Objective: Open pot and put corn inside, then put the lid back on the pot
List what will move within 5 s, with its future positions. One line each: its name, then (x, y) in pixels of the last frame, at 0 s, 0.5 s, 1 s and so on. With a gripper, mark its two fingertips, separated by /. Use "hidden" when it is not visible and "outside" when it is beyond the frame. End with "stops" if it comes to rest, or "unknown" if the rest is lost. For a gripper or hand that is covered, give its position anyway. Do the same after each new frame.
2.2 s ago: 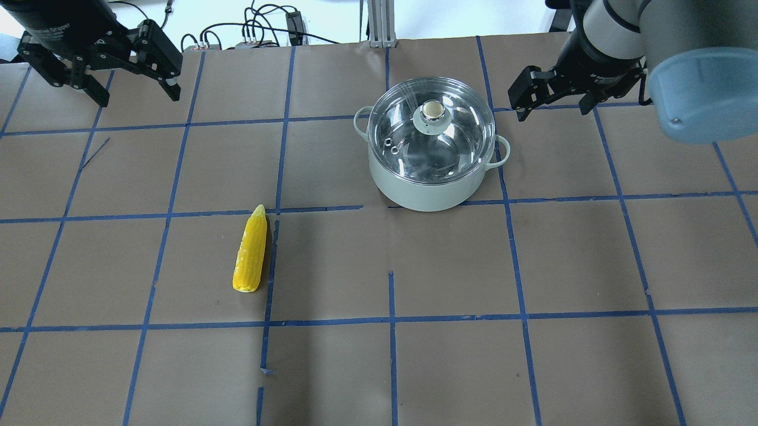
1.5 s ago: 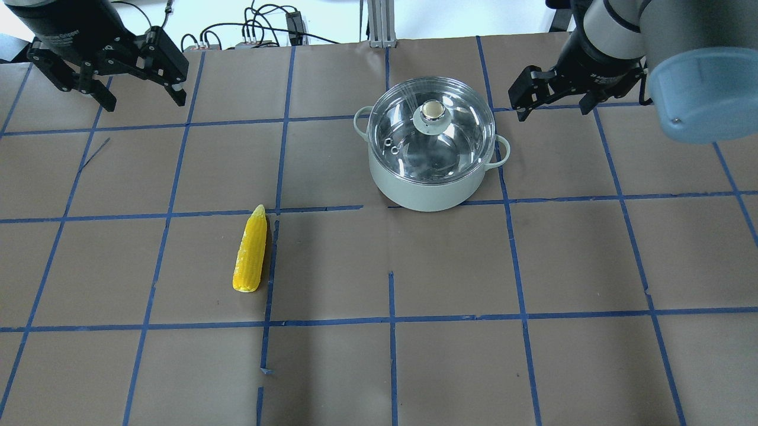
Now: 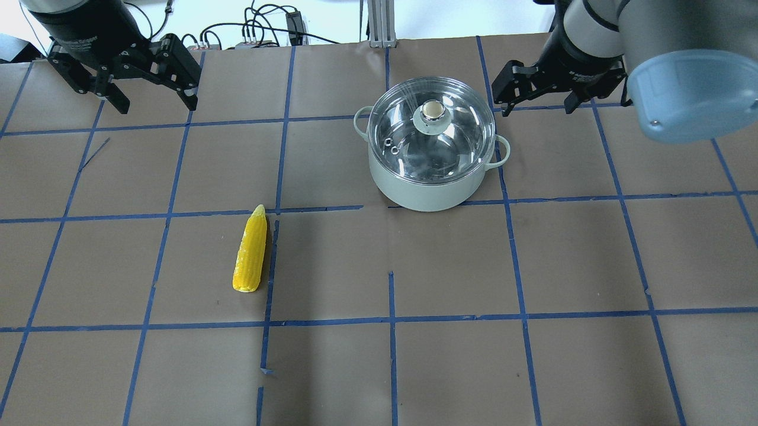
glass pot lid: (431, 130) (431, 130) (431, 130) (431, 130) (431, 130) (431, 130) (431, 122) (444, 105) (465, 93) (491, 100) (519, 106)
robot's left gripper: (129, 108)/(192, 105) (128, 108)/(192, 105) (128, 108)/(191, 105) (128, 109)/(192, 106) (129, 109)/(192, 106) (134, 113)/(196, 110) (179, 142)/(237, 141) (213, 190)/(263, 190) (218, 234)/(263, 234) (229, 254)/(271, 253) (241, 258)/(266, 258)
robot's right gripper: (505, 112)/(563, 110) (448, 108)/(503, 105) (413, 105)/(463, 102) (408, 115)/(455, 112) (408, 116)/(452, 114) (414, 119)/(442, 117) (418, 112)/(443, 111) (430, 90)/(458, 87) (451, 70)/(482, 67) (476, 83)/(509, 80) (513, 88)/(547, 86)

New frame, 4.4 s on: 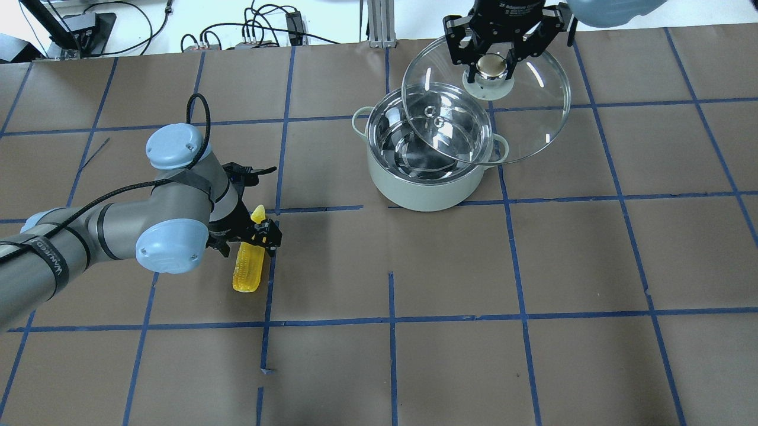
glass pot lid: (486, 99) (514, 105) (543, 111) (567, 112) (574, 112) (574, 113) (574, 114) (574, 114) (574, 115) (574, 116) (568, 114)
yellow corn cob: (250, 250) (249, 241) (248, 231) (260, 183) (302, 156) (357, 142) (412, 127) (415, 133) (415, 140) stops
robot's left gripper: (228, 251)/(270, 251) (237, 258)/(268, 258) (243, 247)/(258, 247) (251, 190)/(263, 190) (312, 136)/(325, 134) (384, 121)/(397, 119) (410, 120)/(422, 119) (409, 133)/(422, 132) (391, 129)/(433, 126) (354, 104)/(402, 98) (228, 108)/(283, 103)
robot's right gripper: (470, 79)/(503, 77) (506, 88)/(540, 86) (528, 93)/(562, 91) (558, 90)/(592, 89) stops

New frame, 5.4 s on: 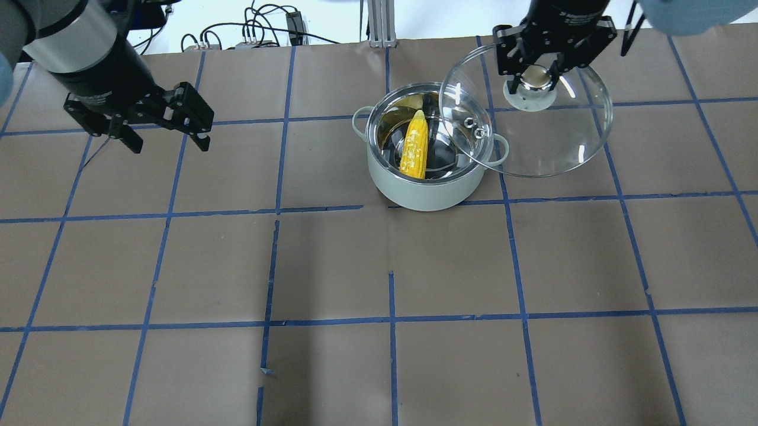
glass pot lid: (526, 110) (469, 108) (442, 113) (432, 119) (428, 124) stops
robot's left gripper: (142, 147)/(205, 145) (122, 151)/(187, 150) (136, 138)/(200, 135) (141, 147)/(205, 143) stops
robot's right gripper: (510, 90)/(543, 88) (453, 90)/(483, 86) (427, 100)/(453, 97) (421, 106)/(446, 104) (415, 111)/(440, 108) (415, 113)/(439, 111) (415, 115)/(439, 112) (416, 115)/(440, 112) (416, 115)/(441, 112) (416, 117)/(442, 114) (410, 115)/(455, 109)

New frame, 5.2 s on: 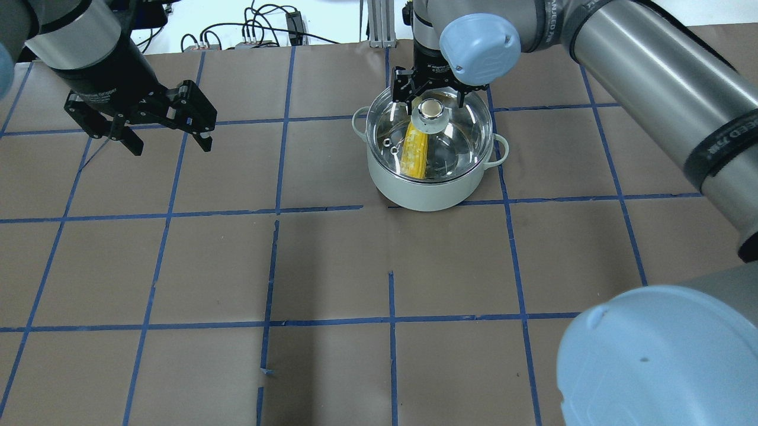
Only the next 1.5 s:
robot's right gripper: (411, 112)/(457, 106) (434, 91)/(486, 84) (504, 82)/(566, 75) (545, 99)/(610, 92)

